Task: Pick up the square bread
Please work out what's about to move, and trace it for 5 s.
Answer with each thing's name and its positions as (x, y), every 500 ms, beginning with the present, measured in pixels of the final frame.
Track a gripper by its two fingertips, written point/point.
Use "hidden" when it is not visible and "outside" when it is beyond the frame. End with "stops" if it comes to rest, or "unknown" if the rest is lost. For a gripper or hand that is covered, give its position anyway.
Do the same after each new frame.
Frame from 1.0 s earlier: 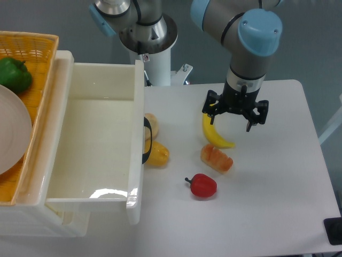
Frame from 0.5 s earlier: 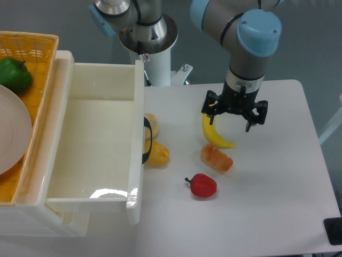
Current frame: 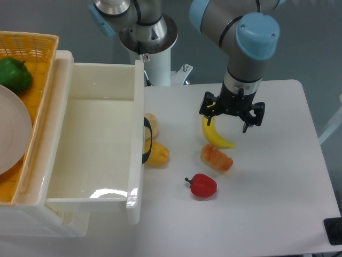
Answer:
gripper: (243, 130)/(210, 123) (234, 129)/(203, 122) (238, 131)/(208, 127) (240, 137)/(212, 137) (243, 139)/(216, 142) (239, 137)/(215, 146) (233, 144)/(211, 158) (229, 149)/(207, 162) (229, 151)/(208, 164) (230, 152)/(210, 165) (225, 157)/(217, 162)

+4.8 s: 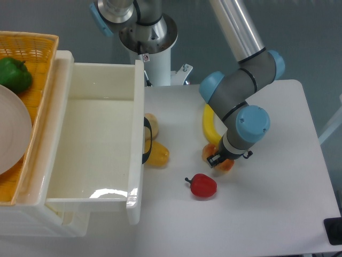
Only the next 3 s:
orange-brown square bread: (218, 158) (220, 158) (224, 158) (226, 153) (222, 147) (218, 142) (214, 139)
gripper: (227, 154)/(213, 163) (224, 158)/(219, 161) (229, 160)/(223, 162) (232, 153)/(225, 154) (228, 146)/(220, 145) (223, 142)/(215, 141) (220, 138)/(212, 137)

